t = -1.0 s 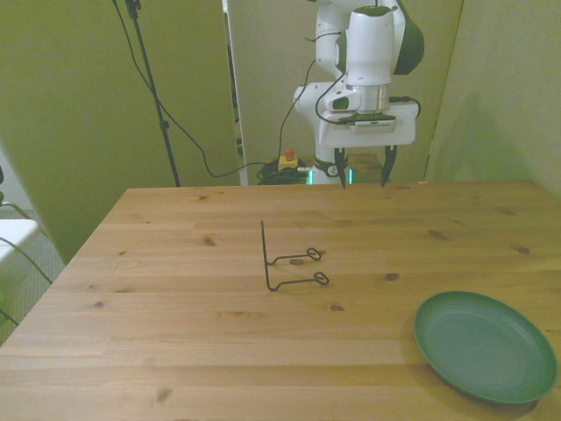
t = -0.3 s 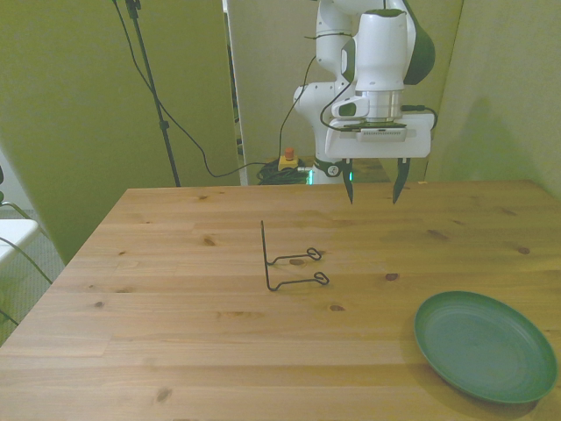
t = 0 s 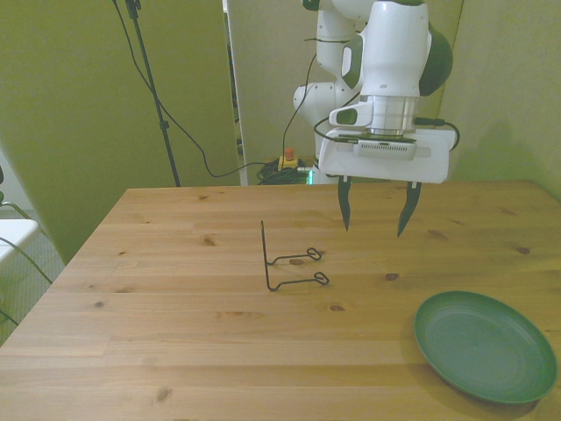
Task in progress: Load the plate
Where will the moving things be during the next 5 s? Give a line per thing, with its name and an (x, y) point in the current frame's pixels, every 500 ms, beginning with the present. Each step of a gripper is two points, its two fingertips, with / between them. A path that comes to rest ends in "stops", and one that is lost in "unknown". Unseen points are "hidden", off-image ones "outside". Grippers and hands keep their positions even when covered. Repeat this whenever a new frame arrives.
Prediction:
green plate: (486, 347) (486, 347) (486, 347) (486, 347) (486, 347) (486, 347) (486, 347) (485, 347) (484, 346) (482, 337) (461, 301)
robot gripper: (347, 231)/(398, 237) (348, 264)/(402, 273) (354, 290)/(409, 296) (362, 311)/(419, 310) (369, 331)/(425, 330) (384, 337)/(439, 335) (394, 341)/(442, 341) (406, 342)/(430, 342) (415, 342)/(421, 343) (414, 330)/(419, 330) (400, 284)/(406, 283)

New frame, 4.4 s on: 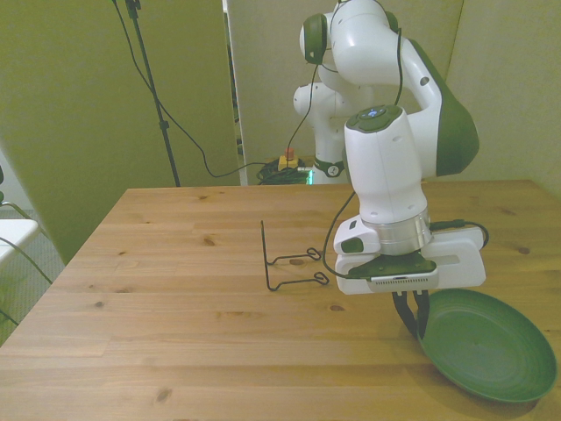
green plate: (486, 345) (466, 309) (445, 272) (396, 232) (339, 220) (296, 217) (293, 229) (293, 238) stops
robot gripper: (417, 339)/(422, 339) (403, 294)/(409, 293) (388, 248)/(396, 246) (352, 199)/(359, 196) (302, 184)/(310, 181) (268, 177)/(277, 173) (271, 188)/(277, 187) (270, 196)/(276, 197) (266, 200)/(272, 202) (260, 201)/(272, 207) (259, 188)/(285, 208)

